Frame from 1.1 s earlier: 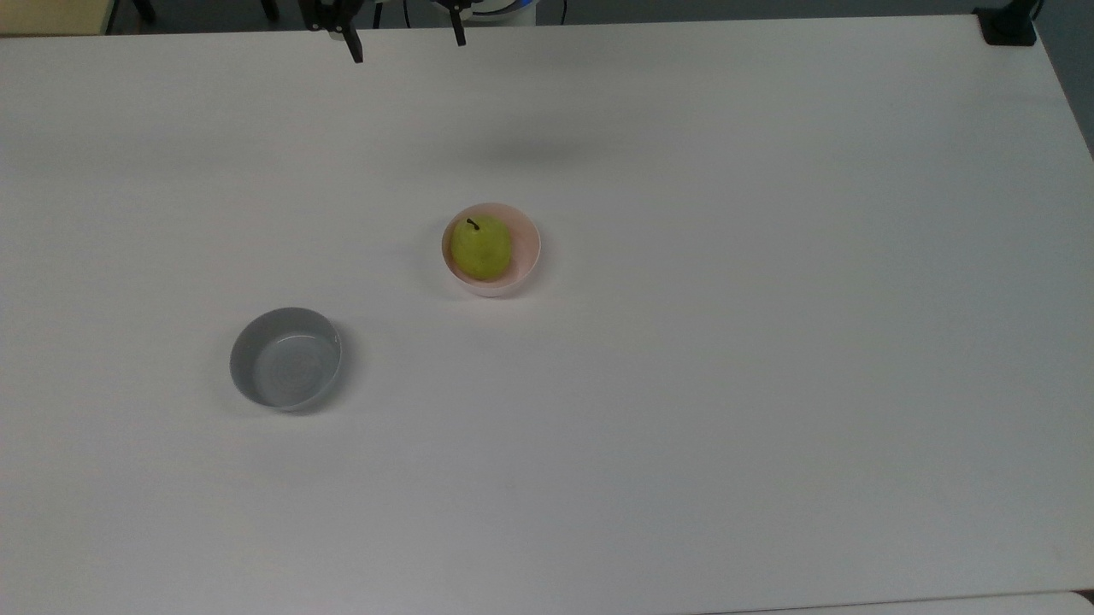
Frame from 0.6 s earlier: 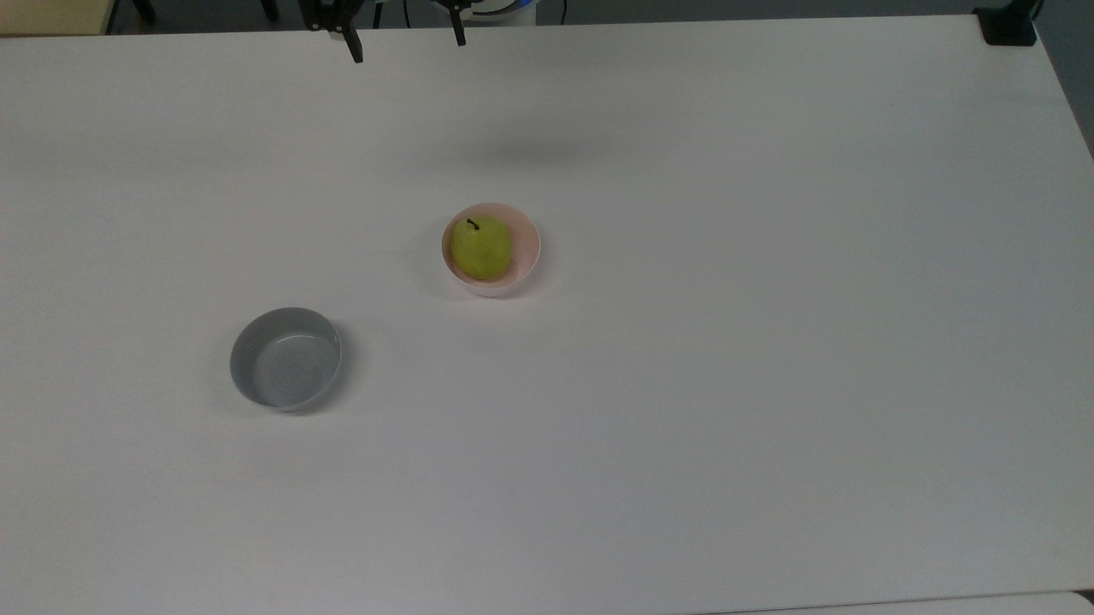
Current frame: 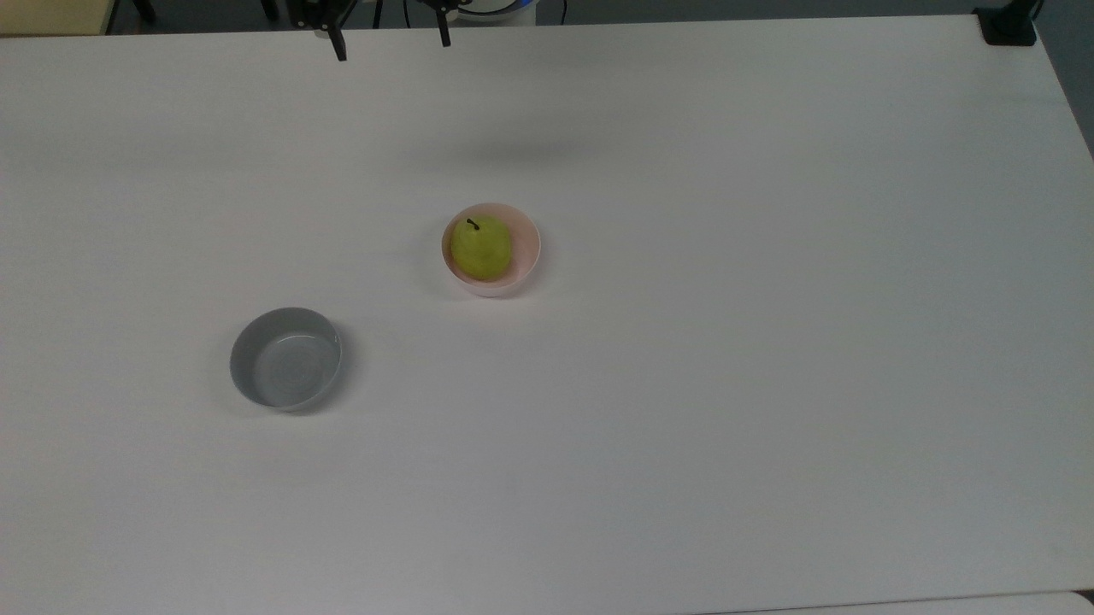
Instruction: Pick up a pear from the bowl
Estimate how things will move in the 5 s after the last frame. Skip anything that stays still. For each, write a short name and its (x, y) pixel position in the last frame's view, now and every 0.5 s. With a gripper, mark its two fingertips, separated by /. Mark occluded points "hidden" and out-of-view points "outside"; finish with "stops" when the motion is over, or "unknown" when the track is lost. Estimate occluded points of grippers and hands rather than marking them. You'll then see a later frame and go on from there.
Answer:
green pear: (482, 248) (482, 248) (482, 248) (482, 248) (482, 248) (484, 248) (487, 244) (477, 218) (450, 168) (399, 131) (290, 128)
gripper: (347, 51)/(442, 37) (337, 64)/(428, 38) (357, 125)/(443, 100) (418, 188)/(498, 170) (445, 230)/(520, 212) (471, 251)/(516, 239) (472, 251)/(514, 241) (462, 226)/(506, 216) (428, 165)/(478, 156) (380, 130)/(432, 122) (257, 118)/(311, 110)

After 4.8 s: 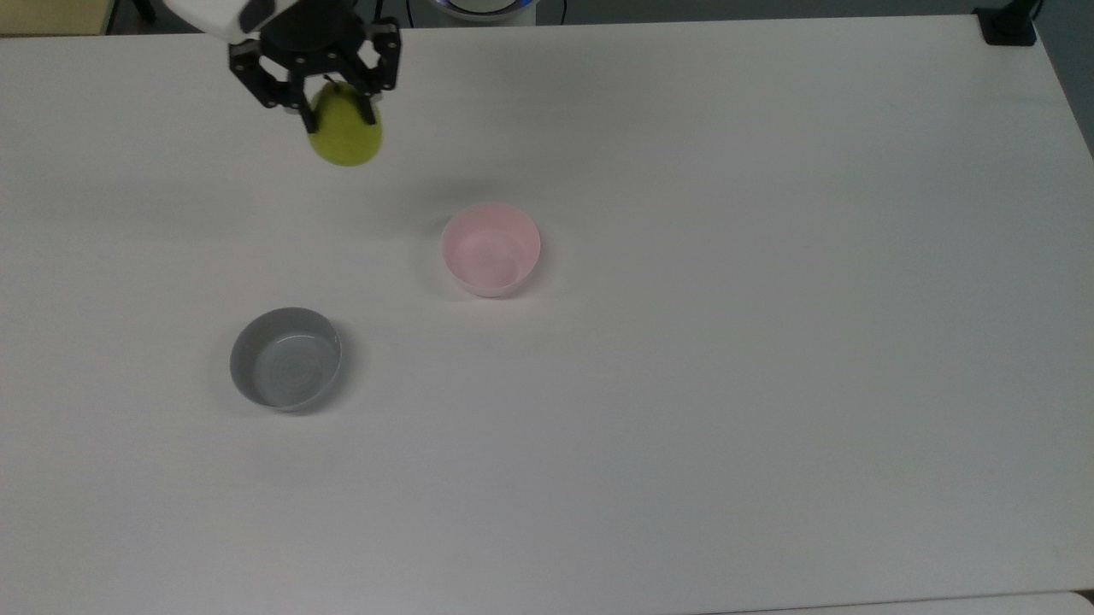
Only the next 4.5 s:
green pear: (344, 123) (225, 135) (183, 205) (182, 250) (181, 257) stops
gripper: (318, 124)/(371, 116) (192, 135)/(246, 129) (148, 213)/(197, 209) (154, 256)/(199, 253) (152, 260)/(198, 257) (119, 249)/(200, 246) (138, 195)/(225, 192) (224, 96)/(312, 103) (313, 20)/(406, 23) (336, 69)/(434, 62)

